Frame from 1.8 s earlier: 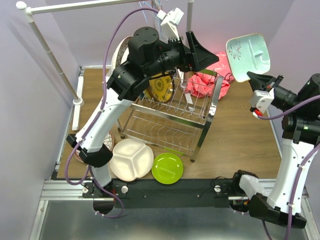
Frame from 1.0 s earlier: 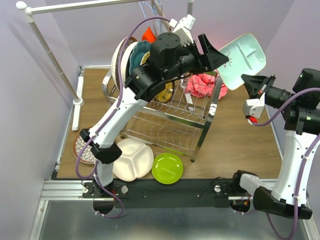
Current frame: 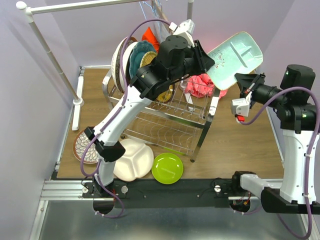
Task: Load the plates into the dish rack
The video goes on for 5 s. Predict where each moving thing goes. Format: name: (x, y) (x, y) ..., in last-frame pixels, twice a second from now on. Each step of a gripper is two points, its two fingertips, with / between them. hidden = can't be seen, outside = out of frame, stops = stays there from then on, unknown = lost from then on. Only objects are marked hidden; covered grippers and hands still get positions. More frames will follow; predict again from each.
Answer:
mint green rectangular divided plate: (234, 61) (238, 55) (236, 53) (220, 45) (200, 36) (180, 40) (160, 47) (149, 55) (153, 62) (157, 66) (158, 69)
robot's left gripper: (210, 62)/(213, 61) (212, 52)/(214, 52) (210, 47)/(212, 47) (196, 37)/(198, 37) (175, 29)/(176, 28) (145, 24)/(147, 23) (129, 33)/(131, 32) (124, 40)/(126, 41) (130, 44)/(132, 44) (141, 47)/(143, 48) (143, 51)/(145, 52)
robot's right gripper: (234, 76)/(234, 76) (236, 72)/(238, 59) (238, 72)/(246, 57) (241, 75)/(255, 60) (247, 71)/(268, 52) (254, 64)/(283, 51) (252, 66)/(278, 63) (248, 71)/(272, 71) (248, 67)/(272, 66) stops

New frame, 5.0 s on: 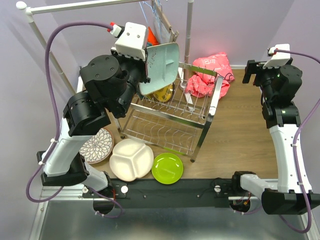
mint green rectangular divided plate: (158, 69) (162, 72) (165, 74) (169, 76) (170, 79) (170, 81) (170, 81) (170, 81) (170, 81) (170, 83) (171, 85)
robot's left gripper: (143, 51)/(145, 52) (149, 54)/(151, 55) (153, 57)/(155, 57) (157, 60)/(159, 61) (158, 63)/(160, 64) (160, 65)/(162, 65) (157, 67)/(159, 68) (157, 68)/(159, 68) (158, 68)/(160, 69) (159, 70)/(163, 71) (163, 75)/(169, 76)

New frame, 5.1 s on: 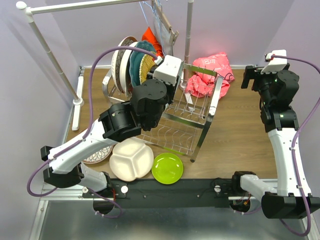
robot's left gripper: (164, 77)/(171, 80) (162, 77)/(176, 82) (157, 71)/(174, 75) (148, 64)/(166, 67) (151, 60)/(170, 63) (173, 56)/(192, 62) (177, 68)/(193, 75) (174, 73)/(184, 77) (168, 71)/(178, 74) (166, 71)/(177, 74) (164, 61)/(179, 64)
robot's right gripper: (246, 73)/(269, 71) (246, 73)/(269, 72) (246, 73)/(269, 71) (240, 77)/(262, 73) (237, 79)/(259, 74) (236, 80)/(257, 75) stops

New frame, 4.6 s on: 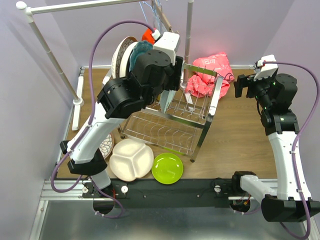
robot's left gripper: (166, 69)/(178, 72) (163, 59)/(178, 63) (148, 54)/(166, 58) (120, 72)/(137, 74) (121, 109)/(136, 108) (119, 124)/(133, 123) (124, 136)/(137, 135) (126, 137)/(139, 134) (110, 138)/(122, 131) (102, 140)/(111, 130) (99, 146)/(103, 134)
robot's right gripper: (235, 82)/(256, 77) (235, 82)/(256, 77) (231, 91)/(251, 83) (224, 122)/(240, 110) (223, 133)/(236, 119) (221, 141)/(230, 124) (221, 151)/(223, 132) (219, 152)/(222, 133) (218, 146)/(223, 129) (217, 143)/(224, 126) (215, 139)/(222, 124)

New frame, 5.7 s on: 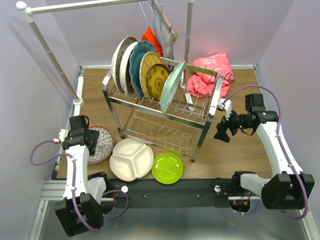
robot's left gripper: (94, 149)/(97, 137) (101, 152)/(103, 141) (80, 133)/(88, 121) (74, 133)/(82, 120) (74, 137)/(82, 125) (82, 123)/(92, 113) (90, 118)/(102, 110) (90, 114)/(102, 107) (91, 113)/(103, 106) (91, 113)/(104, 106) (93, 114)/(106, 108)
robot's right gripper: (214, 137)/(220, 123) (214, 137)/(220, 124) (214, 137)/(219, 124) (213, 137)/(220, 123) (214, 135)/(220, 121) (215, 137)/(222, 123) (219, 147)/(223, 131) (220, 155)/(221, 137) (216, 158)/(214, 140) (214, 160)/(211, 142) (212, 162)/(208, 144)

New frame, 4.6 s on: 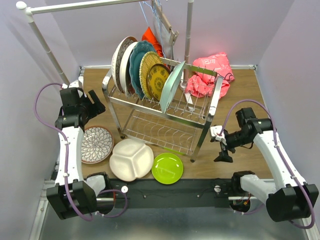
brown-rimmed flower pattern plate: (94, 145) (94, 145) (94, 145) (94, 145) (93, 145) (91, 146) (88, 149) (85, 151) (85, 137) (83, 127) (76, 113)
robot's left gripper: (91, 113)/(104, 106) (93, 114)/(106, 109) (94, 125)/(106, 118) (93, 132)/(101, 123) (97, 132)/(105, 126) (99, 133)/(101, 131) (97, 135)/(101, 133) (95, 138)/(96, 137) (94, 120)/(94, 120) (87, 108)/(87, 108) (80, 95)/(80, 95)
robot's right gripper: (214, 160)/(210, 142) (212, 162)/(208, 144) (209, 155)/(209, 138) (208, 151)/(212, 135) (208, 152)/(212, 136) (208, 152)/(212, 135) (208, 151)/(213, 135) (208, 150)/(213, 134) (210, 149)/(216, 132) (215, 139)/(223, 123) (221, 121)/(235, 108)

